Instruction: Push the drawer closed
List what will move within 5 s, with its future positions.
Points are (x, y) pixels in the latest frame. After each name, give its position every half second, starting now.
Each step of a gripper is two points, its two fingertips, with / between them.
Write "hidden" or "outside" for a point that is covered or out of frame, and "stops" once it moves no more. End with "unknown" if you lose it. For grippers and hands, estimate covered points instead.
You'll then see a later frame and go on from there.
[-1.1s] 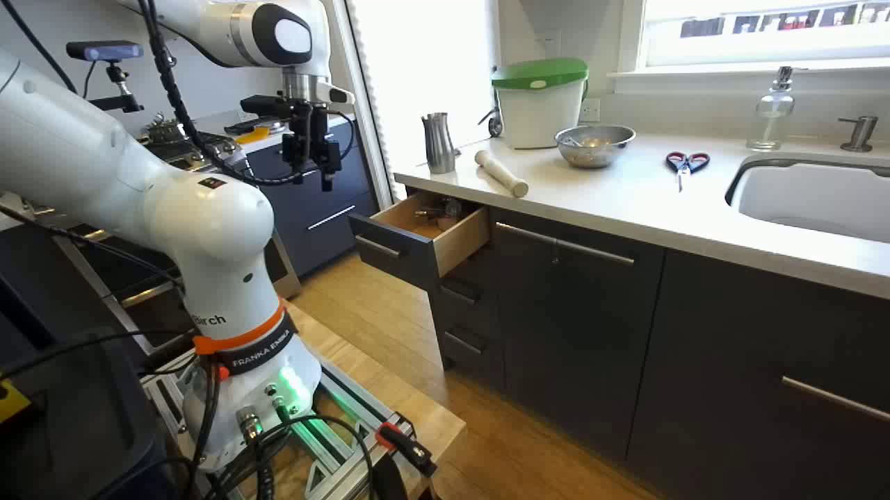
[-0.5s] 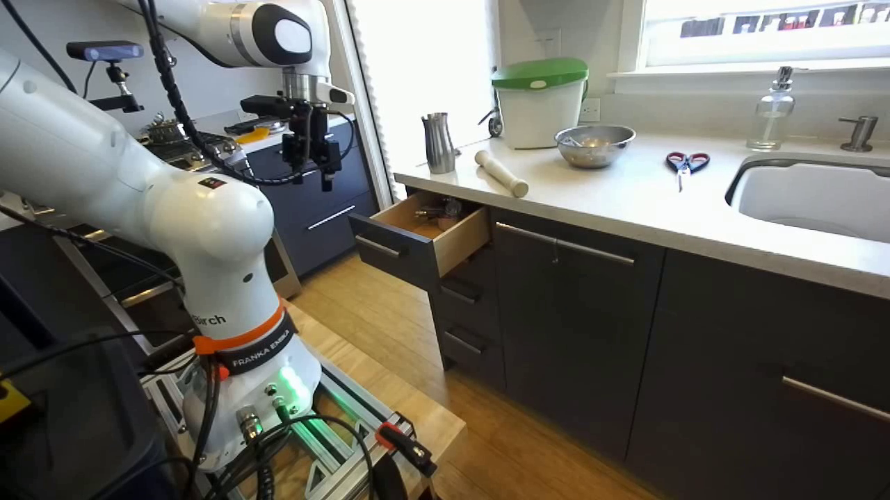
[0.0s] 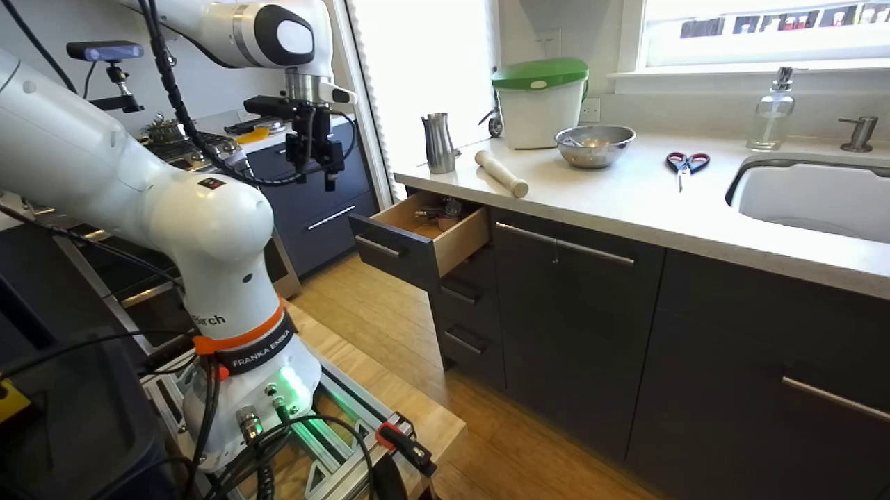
dark gray wooden drawer with metal handle: (420, 239) (420, 239) (420, 239) (420, 239) (420, 239) (423, 237) (428, 234) (435, 228) (441, 223) (445, 219) (448, 217)
gripper: (331, 191)/(304, 184) (372, 207)/(346, 198) (392, 233)/(375, 226) (388, 253)/(386, 253) (404, 255)/(404, 255) (419, 252)/(419, 252) (436, 244)/(435, 244) (444, 237)/(444, 237) (456, 226)/(456, 226) (465, 225)/(465, 225) (466, 221)/(466, 221)

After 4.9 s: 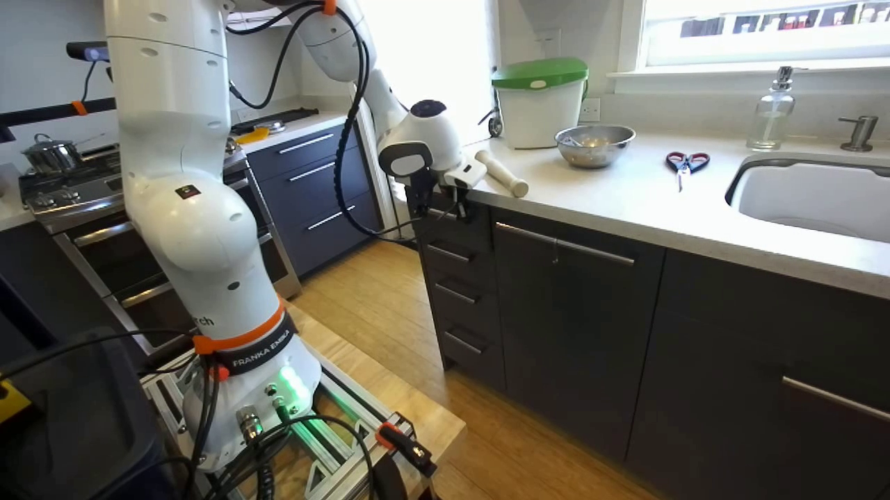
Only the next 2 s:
gripper: (468, 222)/(467, 221) (464, 225)/(464, 224) (450, 227)/(450, 227) (432, 205)/(430, 204) (420, 165)/(402, 161)

